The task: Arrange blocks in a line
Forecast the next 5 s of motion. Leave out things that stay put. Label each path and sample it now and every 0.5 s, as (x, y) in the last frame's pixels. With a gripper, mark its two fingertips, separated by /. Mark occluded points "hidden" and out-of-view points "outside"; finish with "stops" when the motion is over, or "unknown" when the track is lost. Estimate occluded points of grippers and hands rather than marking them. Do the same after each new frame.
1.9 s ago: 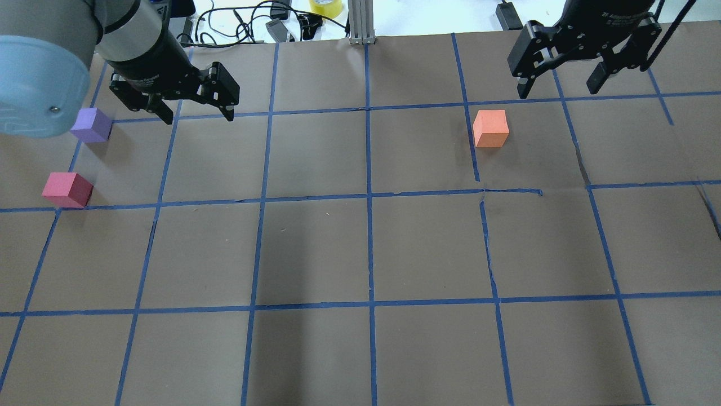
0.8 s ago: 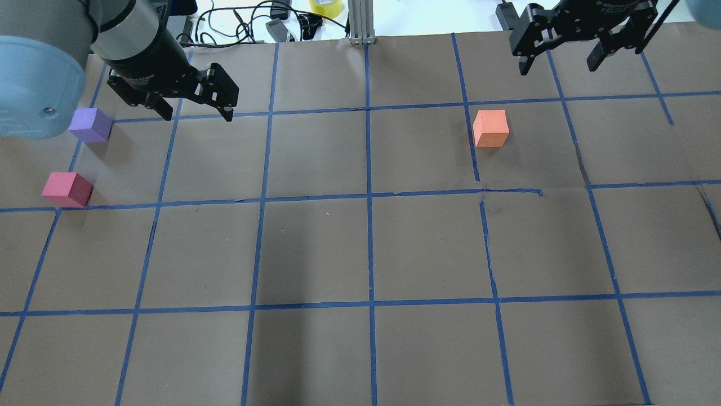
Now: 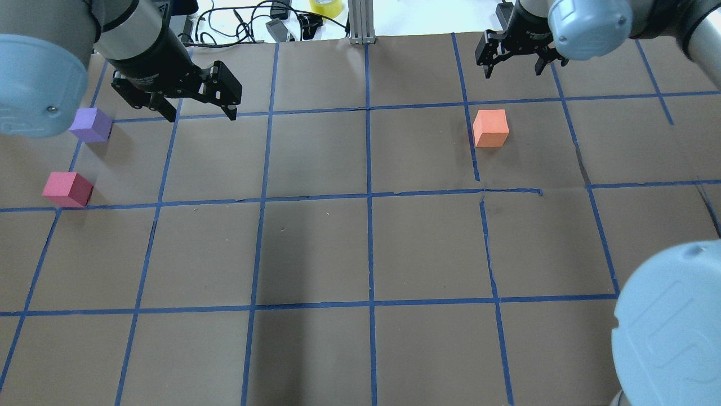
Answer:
orange block: (490, 129) (490, 129) (490, 129) (492, 129) (489, 122) (445, 114) (387, 129) (368, 137) (357, 142) stops
robot's left gripper: (177, 118)/(233, 116) (181, 119)/(236, 114) (189, 116)/(243, 110) (168, 119)/(225, 117) (171, 126)/(226, 124) (173, 132)/(228, 130) (171, 132)/(226, 129) (168, 128)/(223, 125) stops
robot's right gripper: (490, 75)/(536, 72) (476, 98)/(516, 96) (472, 117)/(511, 114) (476, 131)/(509, 128) (481, 130)/(505, 128) (432, 116)/(456, 116) (365, 134)/(389, 136) (351, 148)/(374, 148) (347, 144)/(369, 144) stops

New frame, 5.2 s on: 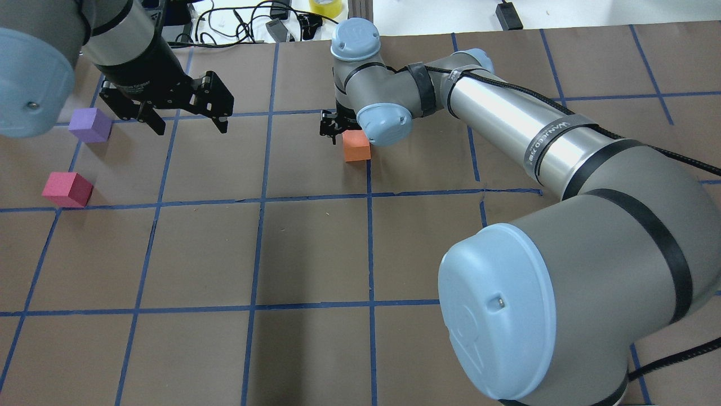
orange block: (356, 142) (356, 142) (356, 142) (356, 142) (356, 142) (356, 142) (356, 142) (356, 142) (355, 142) (354, 143) (300, 124)
robot's left gripper: (166, 131)/(223, 128) (169, 135)/(225, 132) (171, 139)/(228, 134) (191, 140)/(246, 137) (233, 109)/(279, 108) (294, 107)/(334, 106) (323, 108)/(361, 105) (335, 126)/(371, 120) (335, 142)/(371, 136) (342, 145)/(363, 142) (297, 125)/(318, 122)
robot's right gripper: (339, 140)/(376, 140) (376, 101)/(417, 102) (506, 64)/(557, 59) (551, 61)/(609, 53) (551, 64)/(608, 58) (549, 61)/(607, 56) (547, 63)/(605, 58) (547, 64)/(605, 59) (548, 64)/(606, 59) (510, 70)/(569, 64) (494, 87)/(553, 85)

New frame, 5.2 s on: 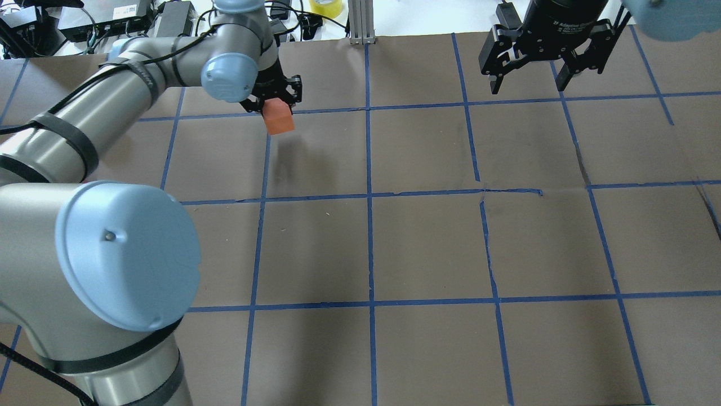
orange block: (278, 116) (202, 119) (136, 132) (71, 144) (75, 150) (78, 155) stops
robot's left gripper: (266, 117)/(287, 112) (171, 106)/(193, 102) (93, 121)/(114, 122) (69, 143)/(89, 143) (74, 151)/(93, 152) (80, 156)/(99, 157) stops

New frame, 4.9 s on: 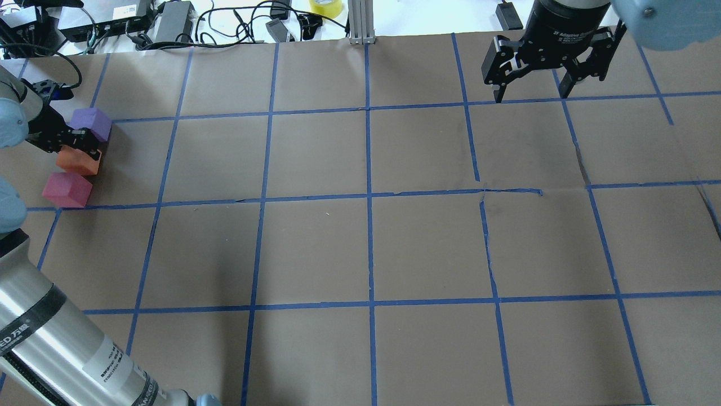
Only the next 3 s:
robot's left gripper: (77, 157)/(96, 157) (64, 152)/(98, 152) (30, 116)/(70, 118) (21, 83)/(73, 84) (91, 67)/(152, 71) (140, 106)/(200, 108) (175, 120)/(233, 116)

